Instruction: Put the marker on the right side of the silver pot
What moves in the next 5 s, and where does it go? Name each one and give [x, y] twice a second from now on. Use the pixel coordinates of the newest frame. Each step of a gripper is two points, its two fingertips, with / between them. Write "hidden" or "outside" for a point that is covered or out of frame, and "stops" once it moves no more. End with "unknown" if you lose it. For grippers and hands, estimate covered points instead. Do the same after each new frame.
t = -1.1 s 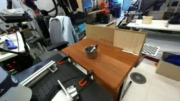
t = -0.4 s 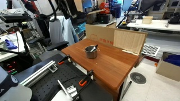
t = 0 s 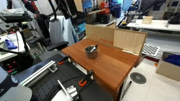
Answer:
black and white marker: [93, 50] [93, 50] [93, 50] [93, 50] [93, 50] [93, 50] [93, 50] [93, 50] [93, 50] [93, 49] [96, 46]
gripper: [76, 23]/[68, 19] [76, 23]/[68, 19] [78, 29]/[71, 24] [85, 42]/[79, 36] [91, 47]/[86, 40] [95, 47]/[90, 41] [96, 49]/[92, 43] [96, 49]/[93, 45] [97, 49]/[96, 47] [97, 48]/[96, 47] [100, 42]/[98, 41]

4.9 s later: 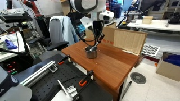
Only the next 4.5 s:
black and white marker: [94, 46] [102, 42] [107, 48] [106, 57] [106, 62] stops
gripper: [99, 43]/[98, 42] [107, 36]/[106, 34] [113, 45]/[112, 43] [111, 55]/[110, 53] [111, 62]/[110, 60] [113, 64]/[111, 61] [118, 65]/[112, 57] [119, 56]/[114, 48] [116, 45]/[110, 38] [115, 45]/[110, 38]

